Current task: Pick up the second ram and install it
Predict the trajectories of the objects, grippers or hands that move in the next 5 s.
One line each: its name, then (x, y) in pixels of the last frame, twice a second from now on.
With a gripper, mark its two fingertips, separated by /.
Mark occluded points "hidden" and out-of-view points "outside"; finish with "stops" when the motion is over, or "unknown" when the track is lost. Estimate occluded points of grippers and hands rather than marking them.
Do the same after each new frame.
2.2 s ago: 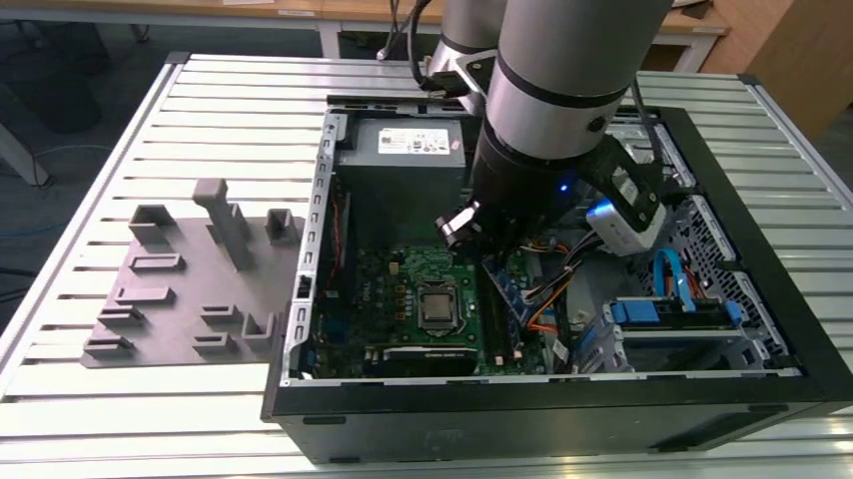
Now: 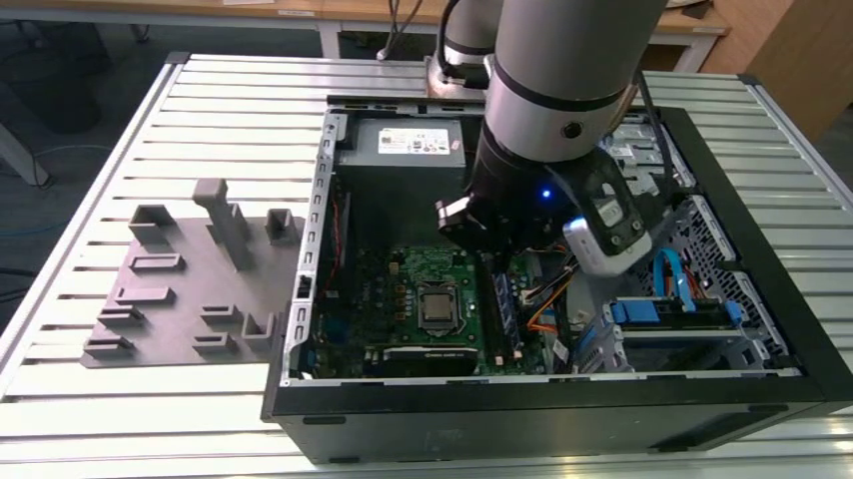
gripper: (498, 266)/(497, 266) (499, 267)/(498, 267) (499, 267)/(498, 267) (497, 271)/(497, 271) (496, 276)/(495, 276) (495, 280)/(494, 280) (494, 284)/(493, 284) (494, 289)/(493, 289) stops

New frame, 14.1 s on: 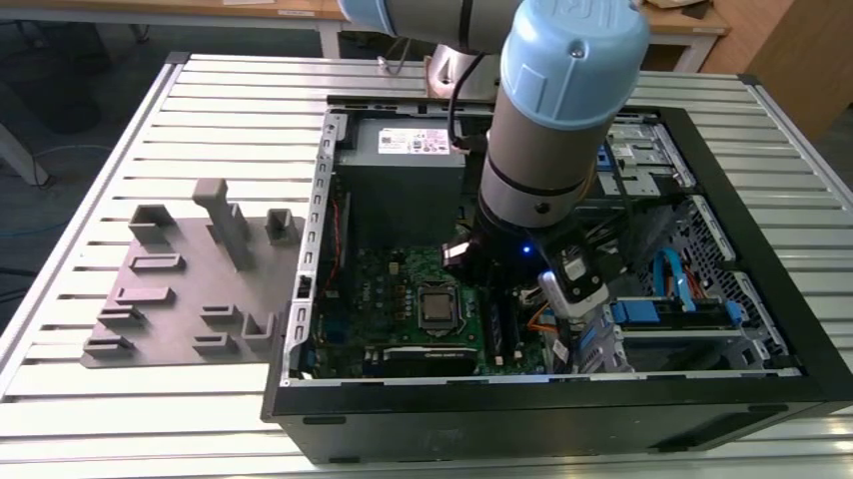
gripper: (494, 297)/(493, 297) (494, 298)/(493, 298) (494, 298)/(493, 298) (497, 298)/(490, 298) (500, 290)/(493, 290) (498, 283)/(498, 283) (499, 281)/(499, 281) (499, 281)/(499, 281) (499, 281)/(499, 281) (496, 276)/(496, 276) (493, 265)/(493, 265)

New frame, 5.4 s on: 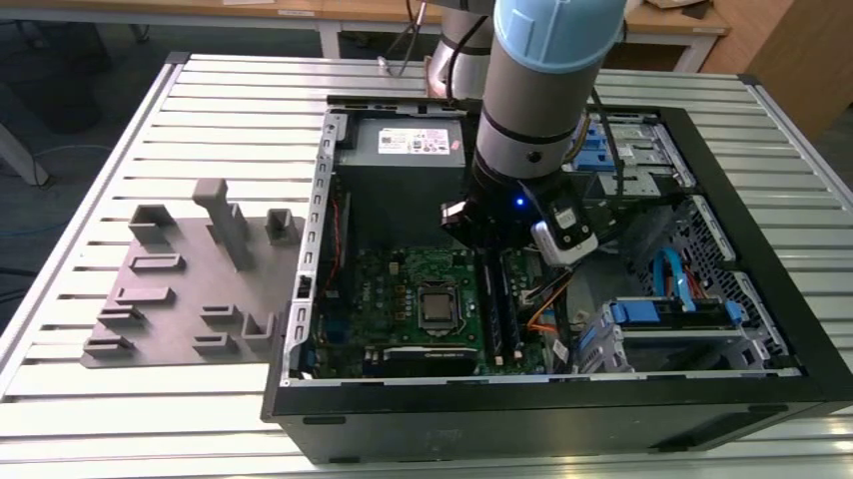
gripper: (491, 260)/(491, 260) (489, 260)/(489, 260) (489, 260)/(489, 260) (490, 258)/(490, 258) (491, 270)/(491, 270) (493, 283)/(493, 283) (494, 298)/(494, 298) (497, 314)/(497, 314) stops

